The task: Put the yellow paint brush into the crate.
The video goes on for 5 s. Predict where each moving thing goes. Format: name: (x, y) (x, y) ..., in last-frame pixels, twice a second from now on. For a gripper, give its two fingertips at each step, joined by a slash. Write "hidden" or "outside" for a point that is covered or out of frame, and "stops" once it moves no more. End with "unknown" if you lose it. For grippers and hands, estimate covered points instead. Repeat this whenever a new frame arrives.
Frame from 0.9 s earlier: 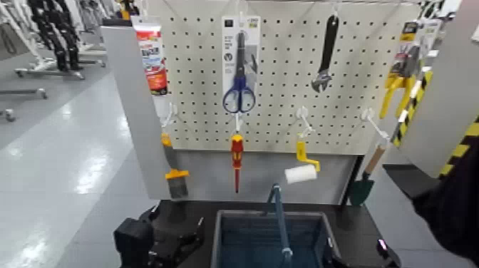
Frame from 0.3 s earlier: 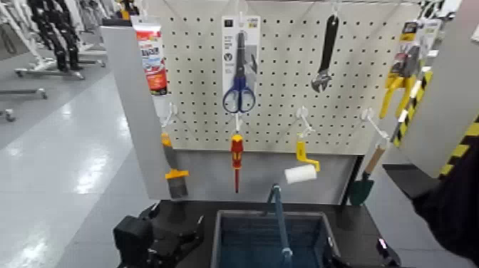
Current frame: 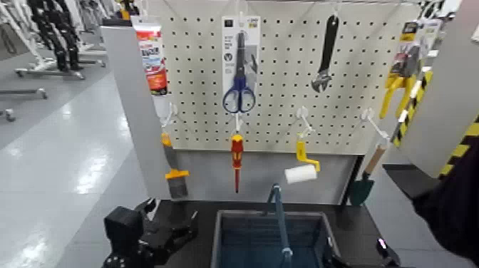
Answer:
robot's left gripper: (155, 204)/(197, 217) (142, 192)/(182, 205) (134, 177)/(171, 191) (142, 166)/(174, 180) (150, 157)/(178, 172) (159, 152)/(183, 168) (164, 150)/(185, 167) (169, 150)/(186, 163) (171, 151)/(175, 154) stops

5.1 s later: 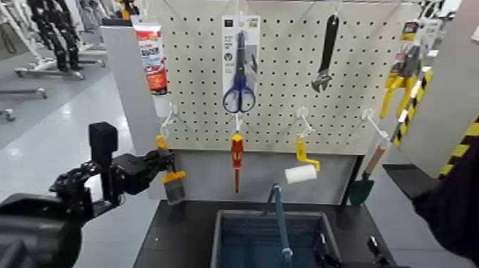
yellow paint brush: (170, 172) (170, 169) (185, 163) (209, 172) (239, 205) (248, 231) (252, 243) (246, 240) (241, 237) stops
robot's left gripper: (168, 154)/(172, 156) (163, 151)/(167, 152) (183, 138)/(187, 140) (200, 149)/(204, 150) (228, 182)/(231, 183) (244, 208)/(247, 209) (248, 221)/(254, 224) (232, 207)/(251, 218) (206, 173)/(237, 195) (174, 177)/(216, 193) (159, 199)/(204, 212)

